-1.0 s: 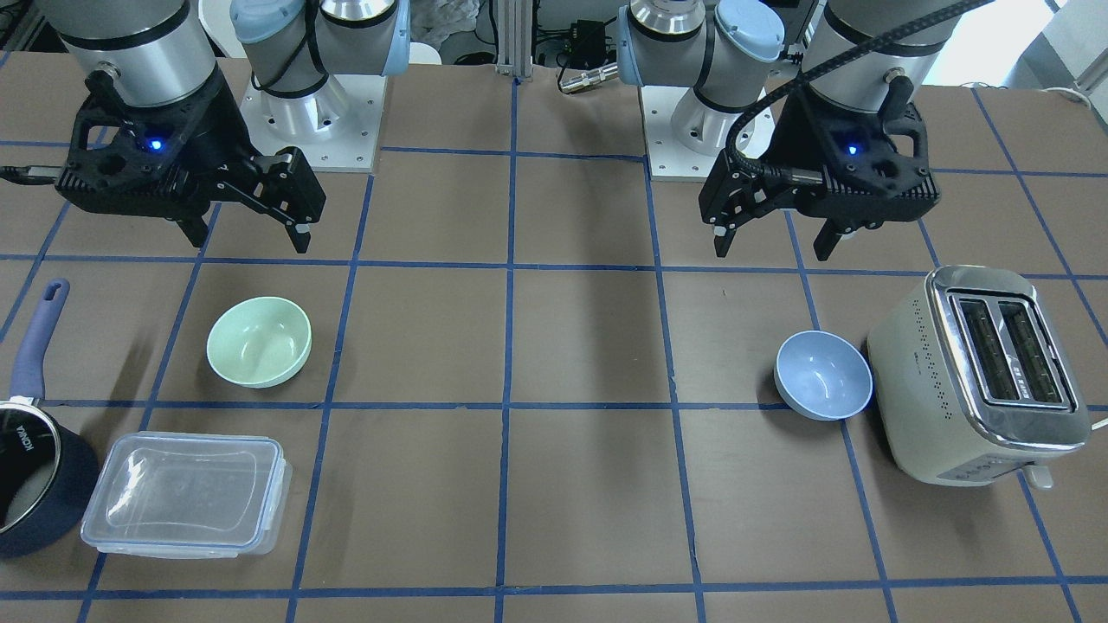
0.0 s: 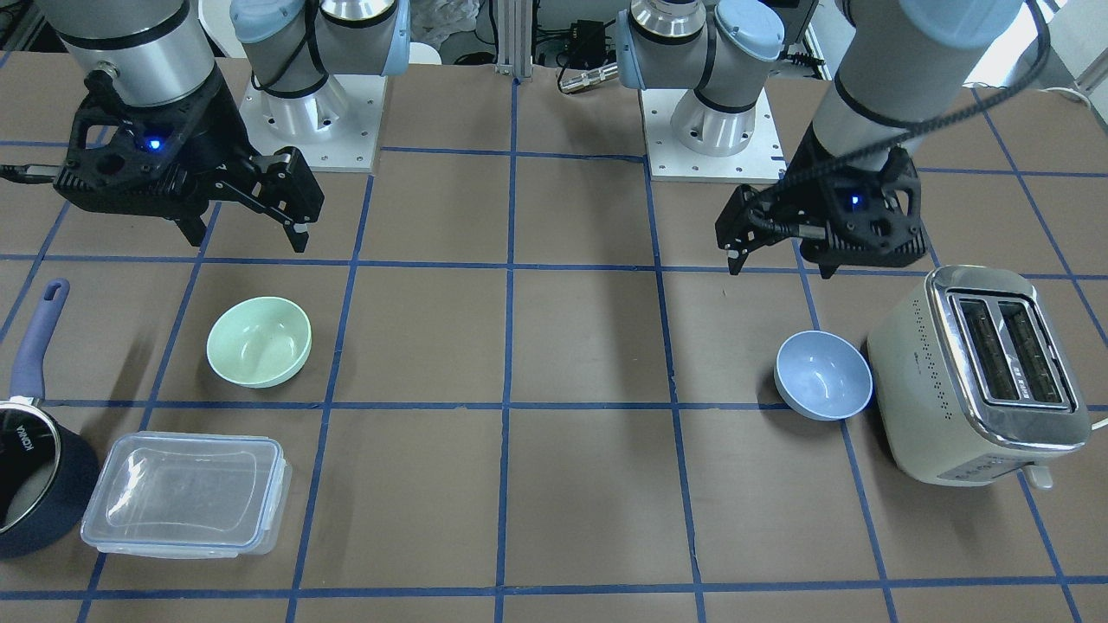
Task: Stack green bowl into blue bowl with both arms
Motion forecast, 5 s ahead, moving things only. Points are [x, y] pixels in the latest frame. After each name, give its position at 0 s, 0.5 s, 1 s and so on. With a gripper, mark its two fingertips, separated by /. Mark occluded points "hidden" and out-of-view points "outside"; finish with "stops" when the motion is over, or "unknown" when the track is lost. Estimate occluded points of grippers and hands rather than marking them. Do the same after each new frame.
blue bowl: [822, 376] [822, 376] [822, 376] [802, 375] [712, 373] [621, 371] [543, 369] [528, 373] [516, 376] stops
green bowl: [258, 341] [258, 341] [258, 341] [258, 341] [258, 341] [258, 341] [258, 341] [258, 341] [258, 341] [264, 341] [315, 346]
robot's left gripper: [819, 273]/[737, 270] [835, 345]/[767, 345] [816, 372]/[756, 371] [796, 382]/[775, 381] [761, 390]/[758, 390] [593, 392]/[590, 392] [492, 371]/[489, 371] [489, 374]/[470, 375] [599, 357]/[525, 358] [750, 300]/[663, 297] [818, 280]/[729, 275]
robot's right gripper: [299, 245]/[206, 238] [298, 245]/[206, 238] [298, 245]/[205, 239] [298, 245]/[205, 239] [294, 248]/[202, 241] [269, 252]/[176, 247] [190, 265]/[104, 264] [198, 293]/[125, 293] [246, 322]/[184, 321] [235, 334]/[205, 334] [221, 337]/[218, 337]

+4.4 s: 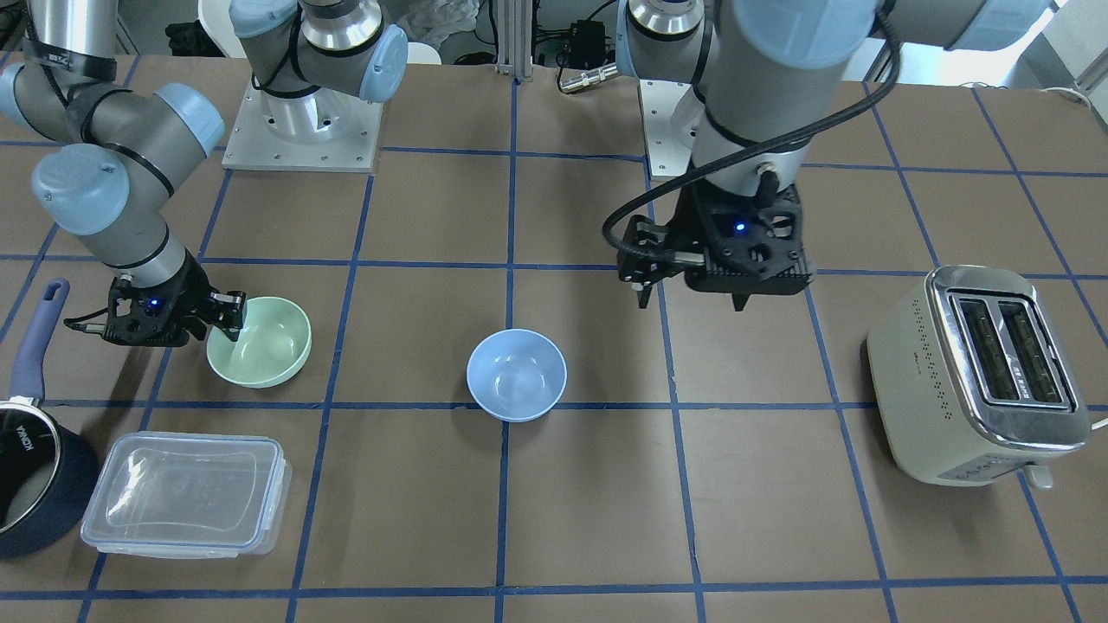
green bowl: [258, 341] [310, 345] [361, 350] [413, 354] [465, 361] [518, 367] stops
robot's left gripper: [734, 304]/[648, 301] [818, 281]/[728, 276] [829, 269]/[740, 262] stops
robot's right gripper: [238, 334]/[201, 333] [220, 336]/[217, 336] [264, 346]/[261, 346] [385, 343]/[382, 342] [463, 347]/[460, 346] [475, 354]/[470, 354] [483, 371]/[428, 363] [397, 329]/[316, 322] [306, 244]/[215, 246] [291, 222]/[200, 223] [291, 220]/[200, 221]

